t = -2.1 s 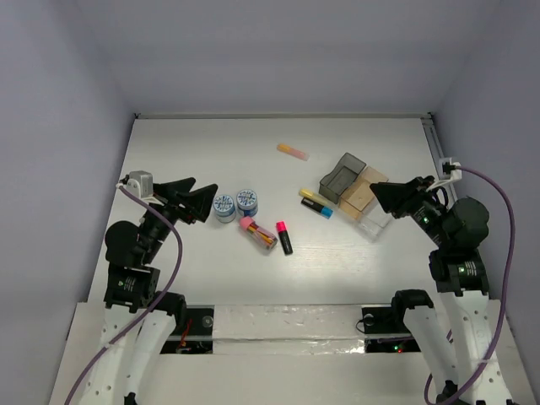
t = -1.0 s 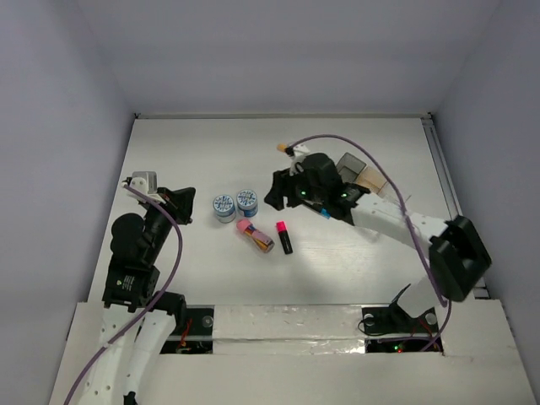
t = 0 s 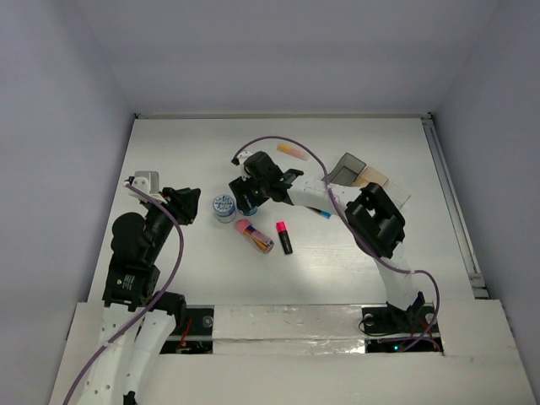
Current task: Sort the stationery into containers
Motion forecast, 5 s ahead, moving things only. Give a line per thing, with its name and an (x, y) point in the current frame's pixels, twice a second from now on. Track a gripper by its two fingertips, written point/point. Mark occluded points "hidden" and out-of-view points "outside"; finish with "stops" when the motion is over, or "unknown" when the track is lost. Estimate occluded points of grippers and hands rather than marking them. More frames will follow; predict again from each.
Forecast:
blue jar with patterned lid: (247, 202) hidden hidden (344, 170) (346, 170) (347, 174) hidden (348, 173) (348, 173) (348, 173) hidden
blue jar with patterned lid: (224, 208) (224, 208) (224, 208) (224, 208) (224, 208) (224, 208) (224, 208) (224, 208) hidden hidden (337, 176)
robot's right gripper: (240, 205)/(255, 195) (258, 183)/(276, 174) (327, 160)/(348, 159) (336, 165)/(356, 166) (339, 165)/(358, 166) (335, 155)/(356, 156) (265, 176)/(273, 173) (216, 210)/(233, 196) (216, 208)/(231, 197) (270, 164)/(290, 156) (328, 170)/(348, 169)

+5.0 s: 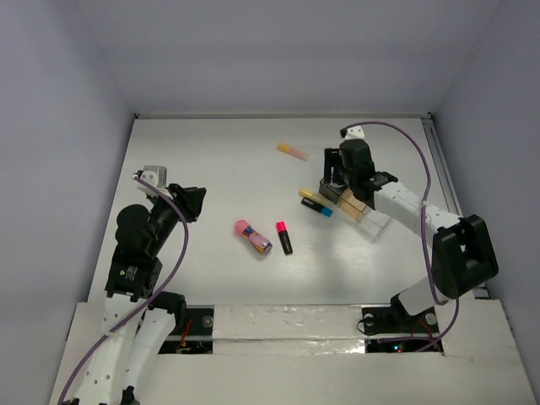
pastel orange highlighter: (293, 152) (293, 152) (293, 152) (293, 152) (293, 152) (293, 152) (292, 153) (291, 155) (316, 166) (359, 187) (361, 194)
robot's left gripper: (198, 187)/(204, 188) (199, 188)/(205, 188) (199, 188)/(205, 188) (199, 188)/(205, 188) (201, 188)/(203, 188) (200, 188)/(202, 188) (201, 188)/(202, 188) (201, 188)/(203, 188) (201, 188)/(203, 189) (205, 189)/(208, 190) (239, 198)/(242, 198)
robot's right gripper: (328, 170)/(348, 169) (327, 175)/(347, 175) (328, 172)/(348, 172) (328, 170)/(352, 170) (316, 147)/(316, 147) (281, 141)/(298, 137) (282, 156)/(297, 152) (282, 159)/(286, 158) (315, 142)/(320, 142) (362, 185)/(367, 187) (369, 186)/(374, 189)

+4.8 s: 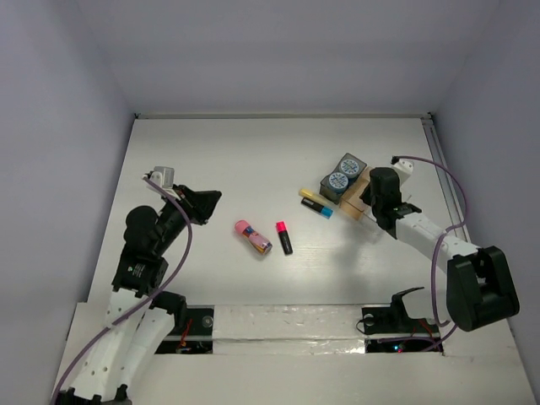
black highlighter with pink cap: (284, 238) (284, 238) (284, 238) (284, 238) (284, 238) hidden (344, 175) hidden (368, 197) stops
robot's left gripper: (218, 191)/(221, 192) (270, 219)/(279, 221) (282, 220)/(295, 222) (276, 229)/(290, 231) (282, 230)/(290, 232) (285, 223)/(292, 223) (330, 176)/(339, 177) (377, 172)/(384, 175) (366, 173)/(379, 179) (346, 167)/(355, 171) (262, 186)/(265, 187)
robot's right gripper: (368, 188)/(373, 190) (363, 182)/(378, 190) (361, 177)/(362, 177) (328, 199)/(339, 200) (314, 210)/(325, 209) (321, 199)/(332, 197) (375, 184)/(375, 184) (393, 191)/(393, 191) (386, 195)/(387, 195) (370, 195)/(370, 195) (321, 205)/(328, 204)

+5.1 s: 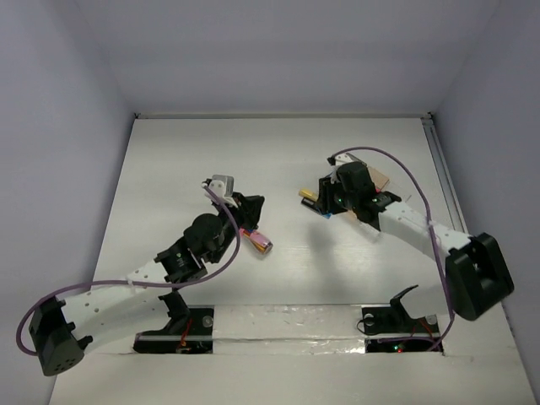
black highlighter with blue cap: (316, 207) (316, 207) (316, 207) (316, 208) (315, 212) (310, 220) (336, 187) (363, 183) (364, 192) hidden hidden
robot's left gripper: (259, 195)/(262, 195) (245, 198)/(250, 199) (246, 198)/(251, 200) (248, 200)/(253, 201) (248, 199)/(252, 201) (247, 199)/(252, 200) (248, 201)/(253, 202) stops
robot's right gripper: (316, 204)/(326, 202) (302, 206)/(314, 200) (300, 210)/(312, 203) (304, 208)/(316, 201) (303, 212)/(310, 208) (301, 218)/(308, 214) (315, 184)/(321, 183) (371, 176)/(377, 178) (367, 175)/(382, 183) (310, 176)/(310, 176) (300, 200)/(311, 192)

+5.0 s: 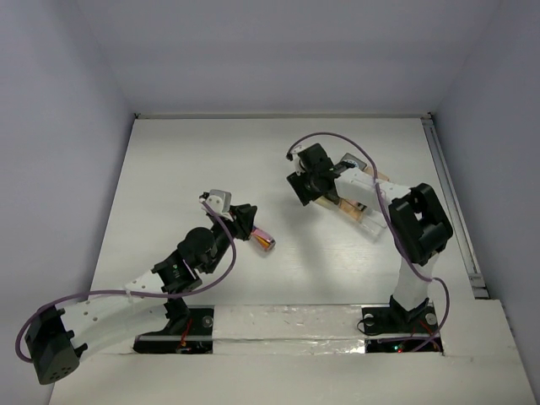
yellow highlighter: (316, 199) (321, 205) (321, 208) (321, 211) (319, 216) (339, 204) (364, 188) (362, 188) (356, 190) stops
robot's right gripper: (300, 200)/(311, 192) (298, 201)/(309, 192) (305, 207)/(317, 198) (310, 211)/(321, 204) (312, 210)/(316, 207) (348, 166)/(354, 167) (372, 175)/(378, 178) (367, 175)/(382, 184) (375, 184)/(385, 191) (379, 189)/(389, 196) (377, 191)/(386, 198)

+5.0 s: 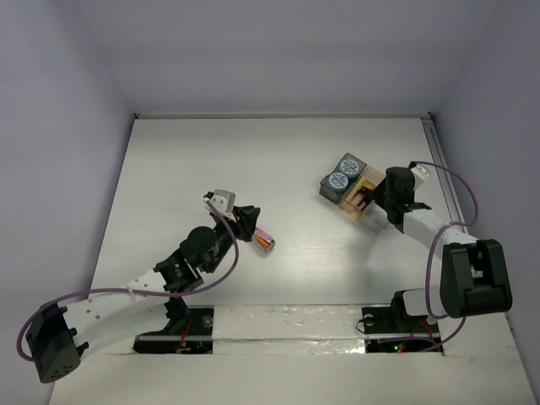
pencil tube with pink cap: (256, 234) (255, 236) (255, 235) (255, 235) (256, 236) (255, 236) (255, 235) (256, 234) (256, 234) (258, 233) (364, 171)
robot's left gripper: (254, 205)/(258, 207) (254, 206)/(259, 207) (254, 206)/(259, 207) (254, 206)/(259, 207) (256, 207)/(261, 208) (256, 207)/(261, 209) (256, 207)/(261, 209) (239, 203)/(241, 203) (216, 201)/(221, 200) (212, 201)/(219, 200) (230, 204)/(237, 204)
robot's right gripper: (377, 191)/(386, 198) (378, 187)/(382, 190) (380, 183)/(383, 185) (378, 180)/(381, 182) (378, 182)/(381, 183) (368, 181)/(372, 182) (364, 176)/(380, 182) (305, 184)/(307, 184) (240, 225)/(256, 212) (252, 234)/(261, 228) (355, 169)/(367, 174)

